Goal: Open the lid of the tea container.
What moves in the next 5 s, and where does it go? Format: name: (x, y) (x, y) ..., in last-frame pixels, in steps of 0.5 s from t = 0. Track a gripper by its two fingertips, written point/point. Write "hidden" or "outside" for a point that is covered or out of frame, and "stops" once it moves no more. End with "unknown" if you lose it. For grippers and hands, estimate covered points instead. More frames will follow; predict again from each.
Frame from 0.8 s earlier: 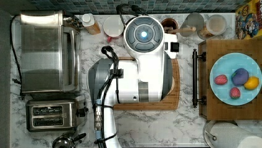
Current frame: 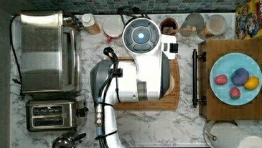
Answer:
round wooden lid: (159, 83) hidden hidden hidden (159, 83) (158, 83) (157, 83) (155, 83) (154, 83) (152, 81) (149, 79)
robot gripper: (142, 50)/(142, 69) (152, 57)/(150, 75) (165, 66)/(161, 83) (164, 70)/(159, 86) (162, 74)/(158, 90) (160, 77)/(157, 88) (158, 79)/(156, 87) (157, 80)/(155, 86) (155, 79)/(153, 86) (153, 78)/(151, 85) (149, 77)/(148, 84)

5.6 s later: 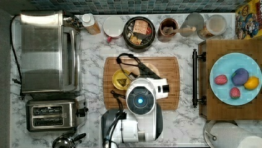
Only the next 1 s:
robot gripper: (144, 76)/(145, 83) (142, 74)/(143, 81) (140, 73)/(140, 80)

